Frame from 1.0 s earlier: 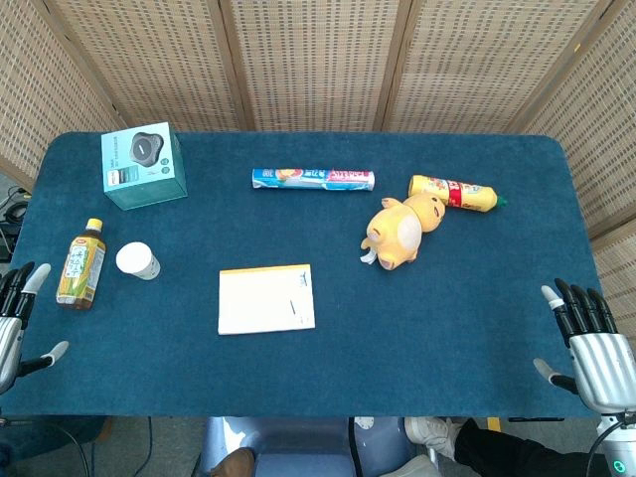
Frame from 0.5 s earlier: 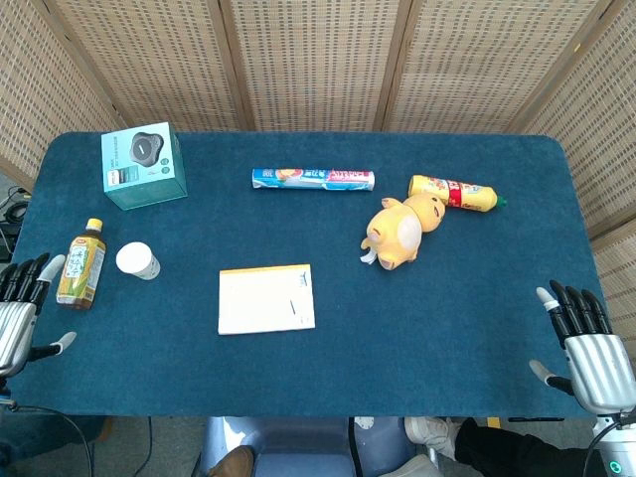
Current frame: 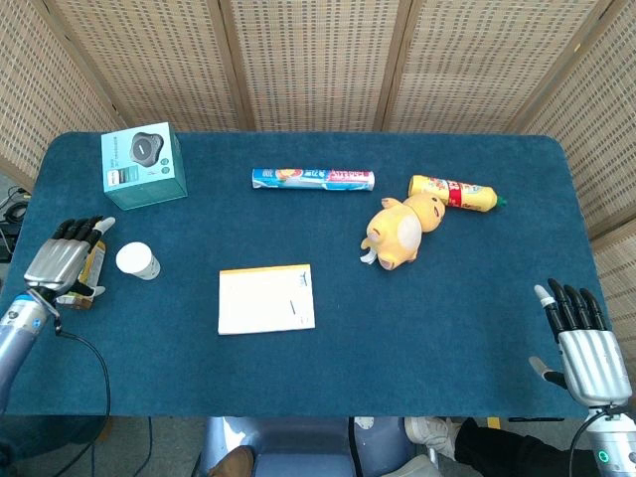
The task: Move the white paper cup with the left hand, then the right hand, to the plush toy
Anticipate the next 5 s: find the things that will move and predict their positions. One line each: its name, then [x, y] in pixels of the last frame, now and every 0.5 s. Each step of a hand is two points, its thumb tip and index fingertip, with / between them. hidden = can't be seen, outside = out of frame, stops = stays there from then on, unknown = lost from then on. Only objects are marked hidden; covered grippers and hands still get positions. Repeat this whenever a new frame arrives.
white paper cup: [138, 260] [138, 260] [152, 266] [201, 297] [272, 360] [279, 367] [277, 360] [277, 360] [277, 360] [277, 360] hidden
left robot hand: [103, 289]/[113, 220] [133, 281]/[147, 218] [147, 280]/[155, 255] [193, 309]/[209, 284] [258, 366]/[294, 342] [265, 371]/[309, 350] [258, 366]/[322, 328] [150, 308]/[169, 235] [60, 325]/[38, 245] [71, 328]/[56, 248] [78, 326]/[66, 247]
right robot hand: [531, 359]/[537, 286] [529, 355]/[534, 284] [531, 353]/[537, 282] [534, 352]/[542, 281] [540, 350]/[550, 279] [542, 349]/[554, 278] [542, 350]/[553, 278] [512, 351]/[507, 282] [431, 395]/[381, 343] [310, 394]/[277, 384] [270, 380]/[231, 361]

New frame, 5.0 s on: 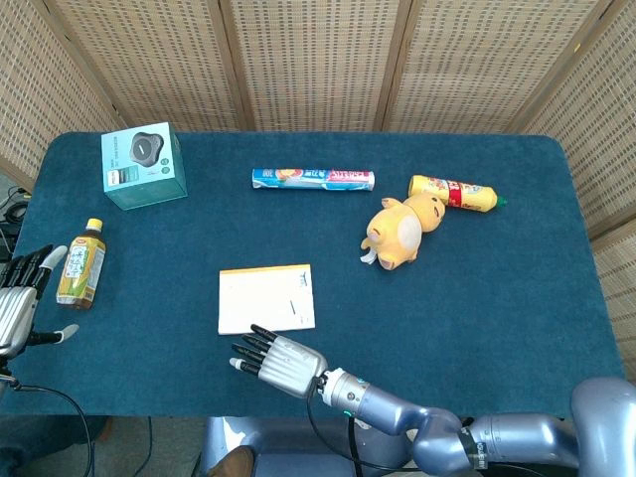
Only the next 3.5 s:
white paper cup: hidden [279, 364] [292, 330] [331, 279] [338, 282] [334, 289] hidden [339, 285]
right robot hand: [270, 380]/[231, 361] [276, 377]/[253, 357] [293, 341]/[272, 317] [334, 291]/[319, 267] [341, 294]/[327, 272] [333, 301]/[314, 271] [342, 301]/[316, 255] [378, 302]/[347, 243]

